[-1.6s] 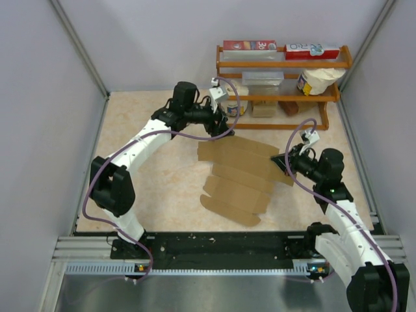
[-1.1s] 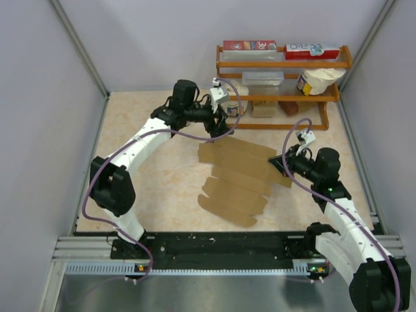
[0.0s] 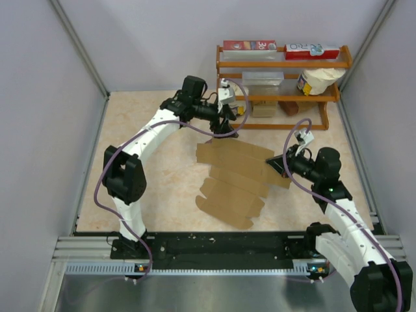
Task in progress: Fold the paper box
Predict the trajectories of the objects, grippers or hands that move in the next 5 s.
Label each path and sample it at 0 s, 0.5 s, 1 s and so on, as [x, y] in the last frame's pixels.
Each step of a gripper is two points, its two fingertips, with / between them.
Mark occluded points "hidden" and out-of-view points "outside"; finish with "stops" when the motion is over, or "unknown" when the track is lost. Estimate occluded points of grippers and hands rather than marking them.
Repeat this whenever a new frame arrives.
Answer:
robot's left gripper: [236, 119]/[238, 135] [235, 120]/[237, 136] [233, 119]/[236, 135] [232, 115]/[236, 134] [238, 112]/[238, 131] [239, 125]/[237, 142] [237, 137]/[236, 148] [234, 147]/[234, 153] [234, 150]/[234, 151] [232, 149]/[232, 149] [232, 142]/[232, 142]
robot's right gripper: [266, 160]/[266, 160] [266, 162]/[266, 162] [265, 163]/[265, 163] [263, 165]/[263, 165] [261, 166]/[261, 166] [260, 166]/[261, 166] [261, 166]/[261, 166] [261, 166]/[261, 166] [262, 164]/[262, 164] [263, 150]/[268, 145] [252, 143]/[260, 132]

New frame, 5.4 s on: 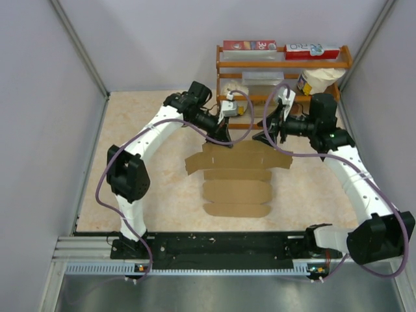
robot's left gripper: [232, 146]/[232, 147] [234, 147]/[234, 147] [234, 146]/[234, 146] [234, 146]/[234, 146] [233, 128]/[234, 145] [204, 110]/[217, 119] [204, 120]/[210, 123] [206, 122]/[215, 128] [213, 131]/[218, 138] [214, 137]/[217, 141] [217, 140]/[218, 141]
robot's right gripper: [252, 137]/[257, 125] [247, 146]/[250, 136] [243, 150]/[243, 146] [241, 148]/[241, 148] stops

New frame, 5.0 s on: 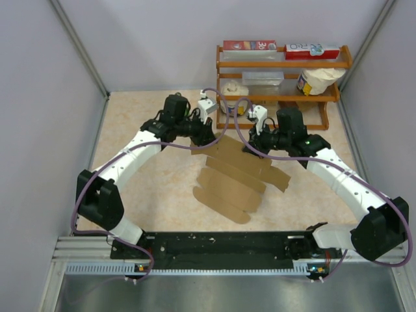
robot's left gripper: [217, 140]/[218, 141] [217, 140]/[219, 142] [220, 140]/[225, 144] [223, 138]/[230, 142] [212, 136]/[221, 140] [200, 141]/[208, 145] [204, 160]/[211, 162] [207, 157]/[215, 162] [207, 159]/[216, 165] stops

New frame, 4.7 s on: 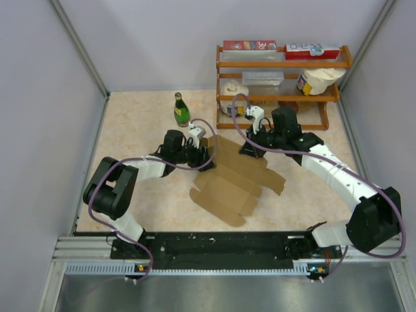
robot's left gripper: [208, 161]/[215, 165] [207, 163]/[214, 166] [208, 163]/[215, 166] [209, 163]/[216, 166] [210, 167]/[216, 170] [210, 170]/[216, 172] [213, 172]/[217, 175] [215, 176]/[220, 179] [217, 176]/[221, 178] stops

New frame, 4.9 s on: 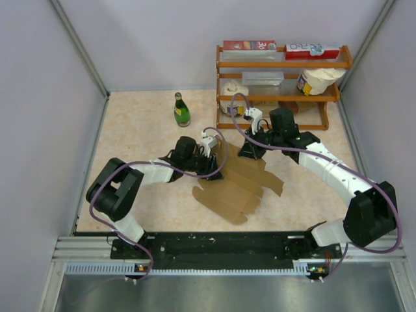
brown cardboard box blank: [235, 179] [236, 178] [240, 167] [239, 162] [239, 163] [241, 167] [244, 171] [247, 175] [242, 176] [242, 178] [238, 181]
robot's left gripper: [219, 175]/[224, 177] [219, 168]/[224, 171] [214, 162]/[219, 165] [211, 159]/[211, 159] [212, 161]/[212, 161] [209, 155]/[209, 156] [199, 149]/[200, 149] [197, 148]/[198, 148] [195, 147]/[195, 147] [193, 146]/[193, 146] [195, 141]/[195, 141]
robot's right gripper: [238, 154]/[238, 154] [242, 153]/[242, 153] [251, 143]/[251, 143] [253, 138]/[253, 138] [253, 141]/[253, 141] [253, 147]/[253, 147] [260, 156]/[260, 156] [264, 154]/[264, 154] [254, 151]/[254, 151] [250, 156]/[250, 155] [249, 160]/[249, 159]

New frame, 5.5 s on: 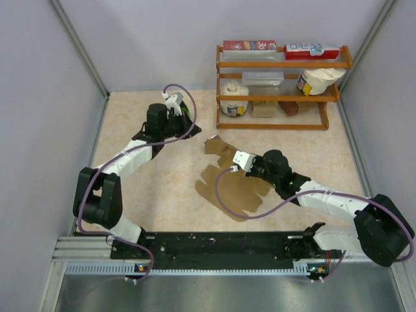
robot's left gripper: [200, 129]/[200, 129] [206, 123]/[206, 123] [208, 129]/[208, 129] [206, 136]/[206, 136] [209, 142]/[209, 142] [215, 157]/[215, 157] [215, 164]/[215, 164] [216, 161]/[219, 162] [218, 160]/[223, 164] [217, 159]/[224, 165] [219, 158]/[226, 166]

